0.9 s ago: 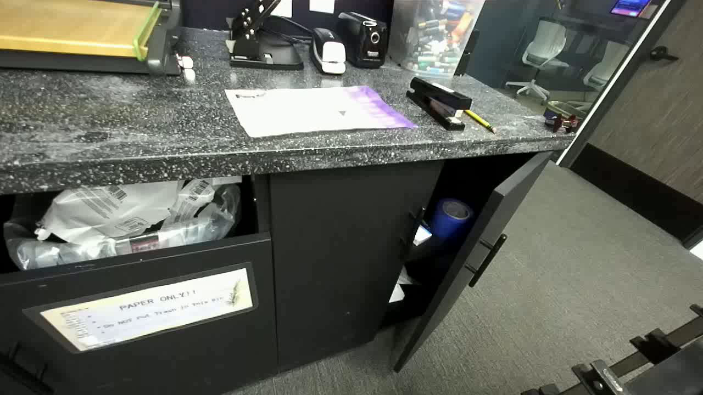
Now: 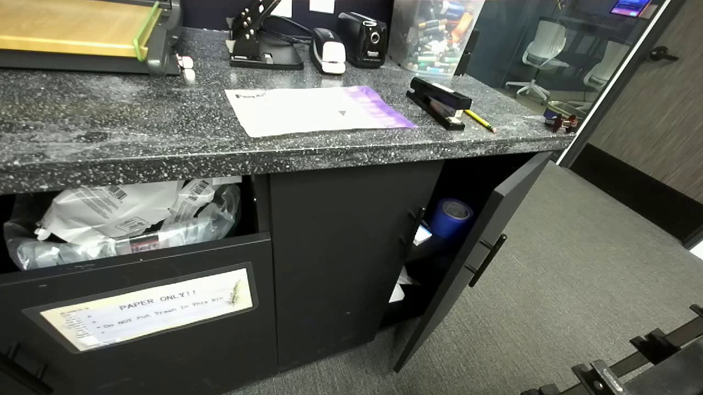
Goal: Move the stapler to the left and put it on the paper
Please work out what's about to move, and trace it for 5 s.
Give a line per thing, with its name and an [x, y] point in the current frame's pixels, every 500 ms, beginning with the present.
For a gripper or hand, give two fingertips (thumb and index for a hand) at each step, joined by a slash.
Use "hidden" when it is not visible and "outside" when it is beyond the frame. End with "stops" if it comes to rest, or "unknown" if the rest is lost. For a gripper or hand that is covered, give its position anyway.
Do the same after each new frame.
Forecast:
black stapler: [438, 103] [438, 103] [438, 103] [438, 103] [438, 103] [438, 103] [438, 103] [438, 103] [438, 103] [440, 103] [429, 71]
black robot gripper: outside outside outside [578, 25]/[637, 26] [518, 16]/[576, 23] outside [469, 30]/[519, 39] [450, 63]/[496, 72] [433, 92]/[474, 100] [439, 96]/[459, 101] [427, 65]/[446, 69]
human hand: outside outside outside [479, 66]/[473, 69] [558, 91]/[550, 95] [561, 114]/[550, 115] outside outside outside outside outside

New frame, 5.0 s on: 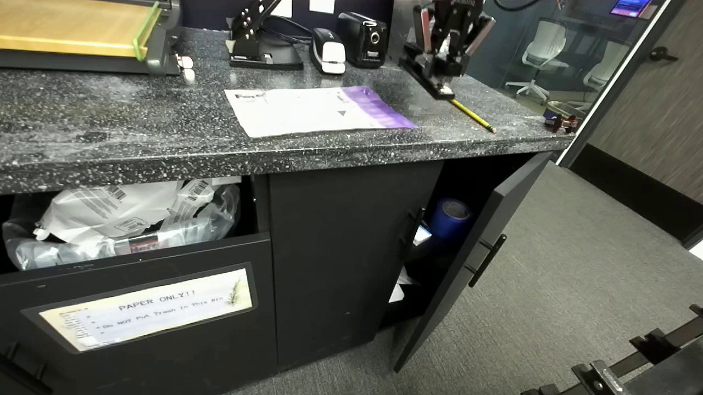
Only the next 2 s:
black stapler: [429, 71] [369, 23] [357, 49] [350, 80] [343, 106]
black robot gripper: [427, 65]/[446, 69] [367, 16]/[388, 20] [354, 42]/[378, 45] [346, 74]/[370, 76] [338, 101]/[364, 103]

